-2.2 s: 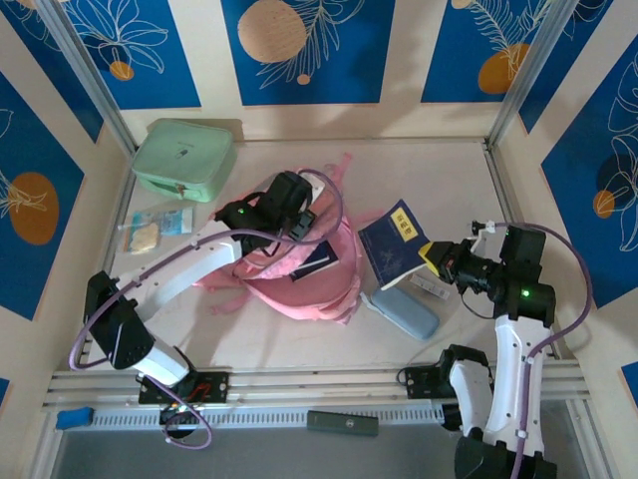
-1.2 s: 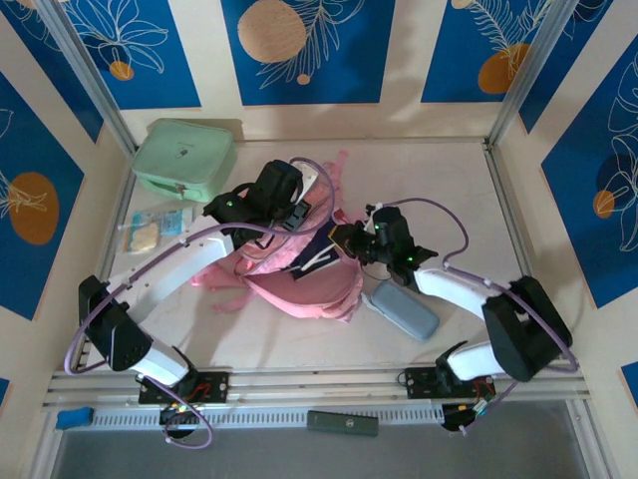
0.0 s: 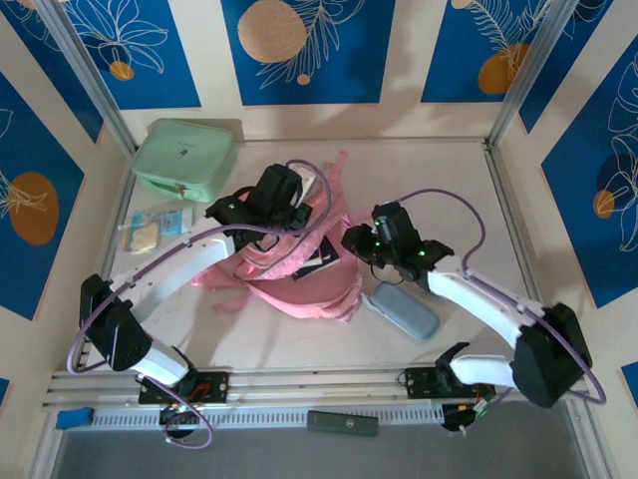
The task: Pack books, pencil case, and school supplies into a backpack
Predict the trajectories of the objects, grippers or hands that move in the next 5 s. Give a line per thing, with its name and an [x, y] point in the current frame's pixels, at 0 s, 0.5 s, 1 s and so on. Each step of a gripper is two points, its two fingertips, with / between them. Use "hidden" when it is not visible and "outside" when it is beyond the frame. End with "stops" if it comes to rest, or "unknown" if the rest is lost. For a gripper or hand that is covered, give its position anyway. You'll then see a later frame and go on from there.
pink backpack: [291, 245] [289, 244] [289, 243] [289, 243] [288, 239] [288, 234] [287, 228] stops
left gripper: [300, 228]/[293, 218] [263, 247]/[251, 235] [238, 268]/[228, 252] [231, 270]/[225, 261] [231, 269]/[227, 264] [239, 273]/[235, 268] [248, 277]/[244, 272] [253, 279]/[249, 274] stops
right gripper: [345, 241]/[350, 247] [337, 267]/[341, 277] [320, 288]/[325, 300] [320, 296]/[323, 302] [331, 278]/[334, 283] [322, 279]/[326, 287] [308, 286]/[312, 298] [282, 285]/[288, 302] [261, 280]/[269, 297] [256, 282]/[263, 293] [269, 286]/[274, 293]

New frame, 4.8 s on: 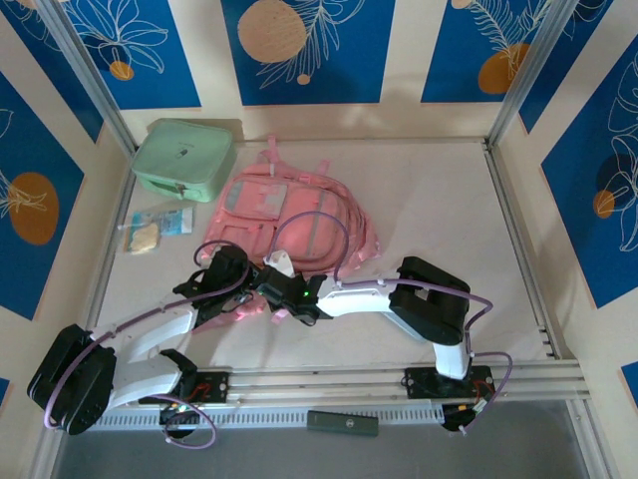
pink backpack: [288, 226] [290, 226] [291, 227] [291, 227] [291, 227] [297, 217] [304, 217] [310, 218] [312, 219] [306, 222] [303, 225]
left gripper: [254, 277]/[250, 272] [251, 274]/[247, 269] [249, 272]/[245, 267] [248, 272]/[244, 267] [248, 271]/[244, 266] [248, 245]/[244, 241] [268, 260]/[263, 252] [287, 274]/[282, 263] [296, 278]/[291, 270] [271, 265]/[267, 260] [263, 268]/[259, 258]
right gripper: [255, 285]/[259, 290] [291, 286]/[295, 296] [310, 286]/[315, 300] [304, 286]/[311, 301] [298, 285]/[302, 290] [330, 278]/[333, 283] [327, 283]/[330, 288] [323, 288]/[326, 293] stops

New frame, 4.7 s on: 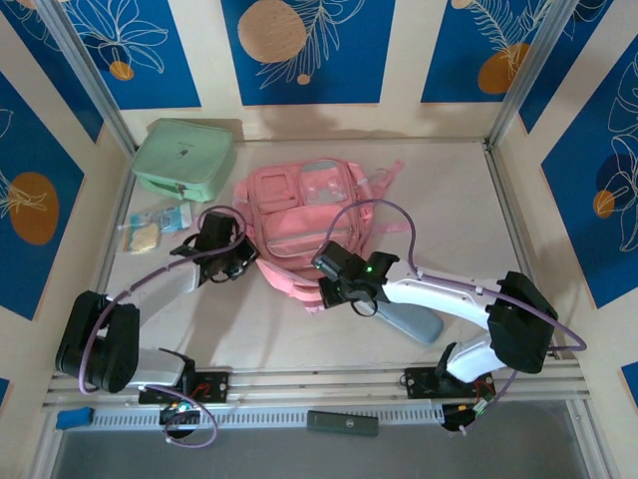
pink backpack: [303, 225] [303, 225] [303, 225] [299, 225] [291, 227] [289, 227] stops
left gripper: [257, 258]/[253, 253] [267, 274]/[263, 262] [277, 282]/[272, 270] [265, 277]/[261, 272] [245, 276]/[242, 267] [255, 286]/[258, 267] [263, 287]/[265, 272] [271, 286]/[269, 278] [260, 283]/[257, 278] [249, 280]/[247, 268] [274, 275]/[269, 259]
right gripper: [322, 285]/[325, 290] [317, 285]/[320, 290] [312, 284]/[315, 289] [313, 282]/[316, 287] [318, 280]/[320, 285] [314, 283]/[317, 288] [315, 278]/[318, 283] [319, 272]/[322, 277] [330, 259]/[333, 264] [332, 253]/[336, 263] [331, 223]/[345, 234]

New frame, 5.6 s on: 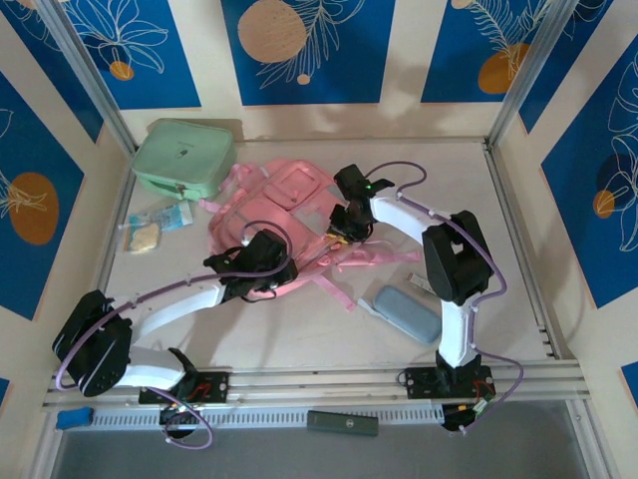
pink backpack: [287, 224] [294, 217] [305, 212] [312, 212] [310, 212] [310, 212] [309, 210] stops
left gripper: [293, 272]/[289, 267] [285, 265]/[282, 260] [278, 254]/[275, 249] [299, 251]/[296, 245] [328, 257]/[324, 249] [317, 258]/[314, 253] [315, 258]/[312, 253] [322, 257]/[319, 252] [332, 253]/[329, 248] [337, 250]/[334, 245] [338, 249]/[335, 243]
right gripper: [327, 234]/[347, 242] [332, 229]/[343, 235] [337, 228]/[341, 232] [339, 231]/[348, 240] [338, 230]/[355, 248] [328, 236]/[350, 257] [330, 237]/[343, 251] [336, 235]/[341, 242] [339, 234]/[343, 238] stops

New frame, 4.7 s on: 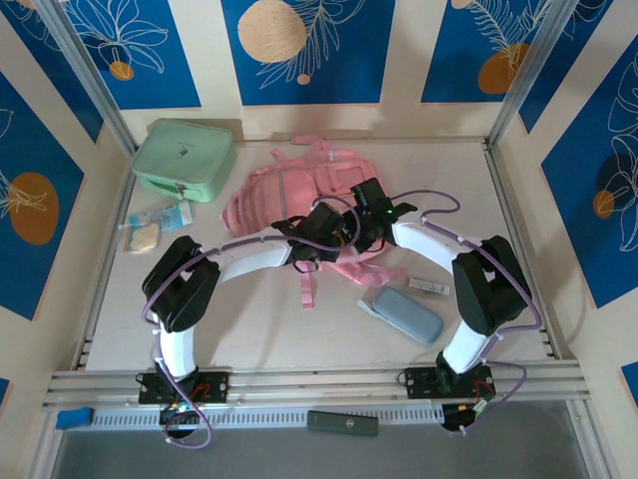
pink backpack: [306, 208] [306, 208] [309, 209] [305, 209] [302, 209] [303, 209] [298, 218] [300, 219] [300, 218] [298, 218] [295, 218]
left gripper: [339, 249]/[336, 243] [338, 249]/[335, 243] [316, 253]/[313, 248] [306, 254]/[303, 249] [302, 254]/[299, 249] [299, 253]/[296, 249] [291, 256]/[288, 251] [292, 256]/[289, 251] [293, 257]/[290, 252] [287, 259]/[284, 254] [279, 260]/[276, 255]
right gripper: [342, 234]/[346, 238] [343, 234]/[347, 238] [346, 230]/[352, 238] [336, 227]/[351, 245] [318, 231]/[335, 250] [316, 235]/[323, 241] [336, 221]/[340, 225] [308, 238]/[332, 255] [309, 244]/[321, 254] [329, 233]/[334, 238] [346, 221]/[350, 226]

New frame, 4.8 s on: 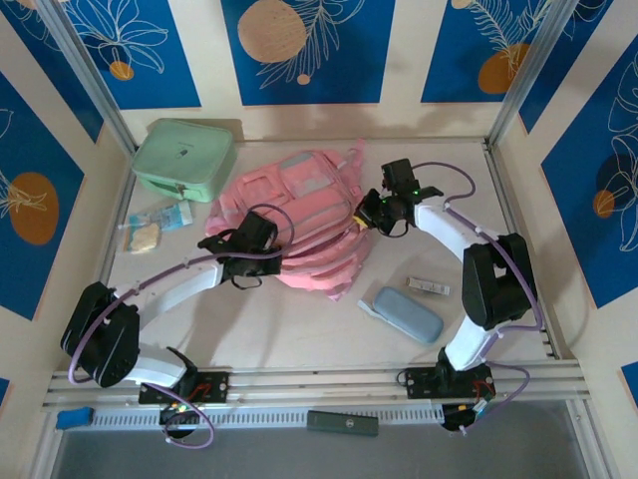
light blue pencil case: [408, 314] [408, 314] [408, 314] [408, 314] [408, 314] [408, 314] [408, 314] [398, 313] [383, 311] [381, 313] [375, 318]
left gripper: [280, 260]/[277, 255] [278, 260]/[275, 255] [276, 259]/[273, 254] [269, 251]/[266, 246] [260, 242]/[257, 237] [271, 261]/[268, 251] [299, 286]/[296, 274] [312, 292]/[309, 281] [310, 288]/[307, 279] [306, 285]/[303, 276] [300, 286]/[297, 277]
right gripper: [354, 217]/[358, 221] [334, 228]/[338, 233] [313, 240]/[319, 246] [311, 240]/[322, 250] [314, 238]/[331, 251] [348, 254]/[376, 272] [392, 282]/[425, 312] [390, 299]/[428, 334] [365, 301]/[408, 331] [367, 293]/[407, 310] [357, 317]/[396, 320]

